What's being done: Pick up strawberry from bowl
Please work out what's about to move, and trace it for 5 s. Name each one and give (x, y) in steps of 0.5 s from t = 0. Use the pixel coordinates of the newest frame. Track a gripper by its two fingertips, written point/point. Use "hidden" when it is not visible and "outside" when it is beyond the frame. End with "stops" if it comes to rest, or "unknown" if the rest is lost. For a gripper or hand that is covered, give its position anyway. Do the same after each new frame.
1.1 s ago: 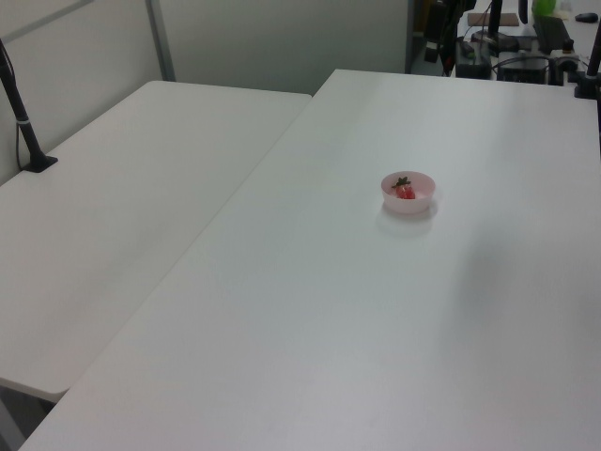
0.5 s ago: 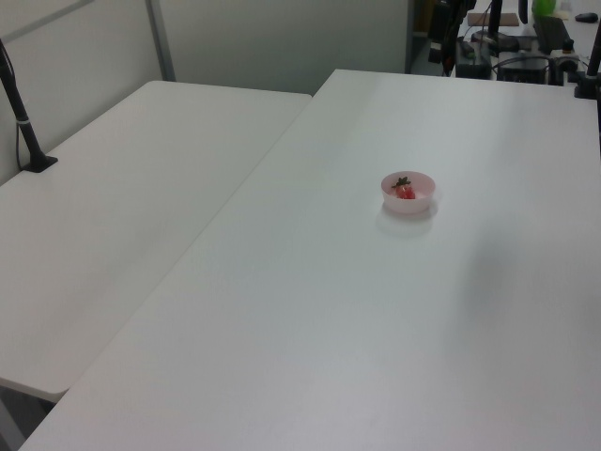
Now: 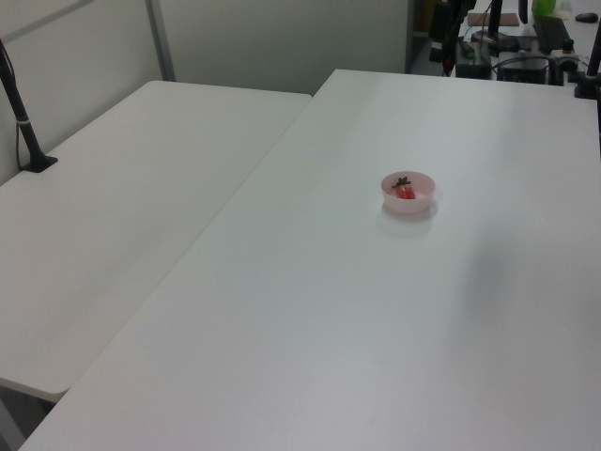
gripper: (450, 45)/(436, 61) (451, 48)/(437, 64) (454, 57)/(451, 76) (458, 78)/(455, 98) (451, 109)/(431, 127) (455, 143)/(421, 157) (436, 172)/(410, 179) (427, 182)/(399, 189) (423, 189)/(394, 195) (421, 190)/(392, 197) (418, 195)/(398, 200)

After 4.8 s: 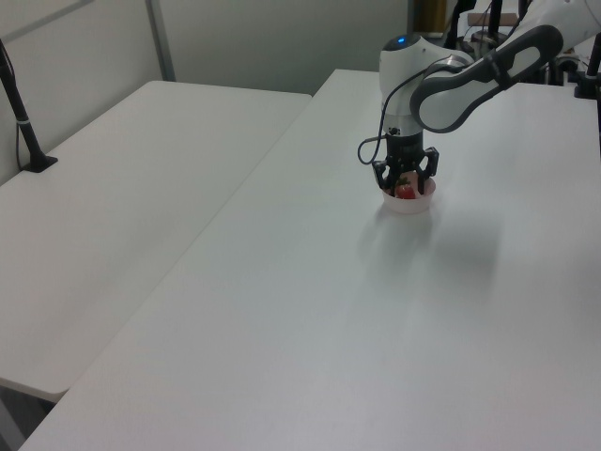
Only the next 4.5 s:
red strawberry: (404, 191) (406, 191) (401, 188) (406, 157) (446, 133) (445, 142) (440, 151) stops
gripper: (421, 193)/(394, 200) (415, 195)/(399, 199) (411, 192)/(395, 196) (410, 159)/(395, 164) (452, 131)/(443, 138) (445, 152)/(438, 160) (444, 134)/(427, 150) (448, 77)/(428, 94) (484, 45)/(466, 62) (462, 51)/(445, 66)

